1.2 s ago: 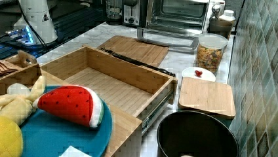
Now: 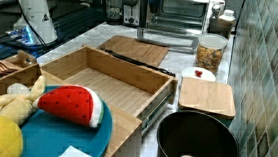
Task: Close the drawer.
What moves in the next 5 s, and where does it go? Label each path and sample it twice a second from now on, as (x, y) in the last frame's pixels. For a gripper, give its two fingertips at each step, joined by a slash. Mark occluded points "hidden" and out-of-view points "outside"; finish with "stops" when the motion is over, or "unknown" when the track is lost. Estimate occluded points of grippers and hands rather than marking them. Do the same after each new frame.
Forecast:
wooden drawer with black handle: (110, 85) (110, 85) (110, 85) (110, 85) (110, 85) (108, 86) (98, 92) (78, 107) (65, 116) stops
black robot gripper: (152, 13)/(155, 13) (149, 26)/(152, 27) (145, 40)/(148, 41) (142, 54)/(144, 54) (139, 60)/(142, 61) (135, 65)/(139, 66) (126, 72)/(130, 73) (106, 85)/(110, 87) (88, 92)/(93, 93) (76, 88)/(81, 88) (73, 86)/(77, 87)

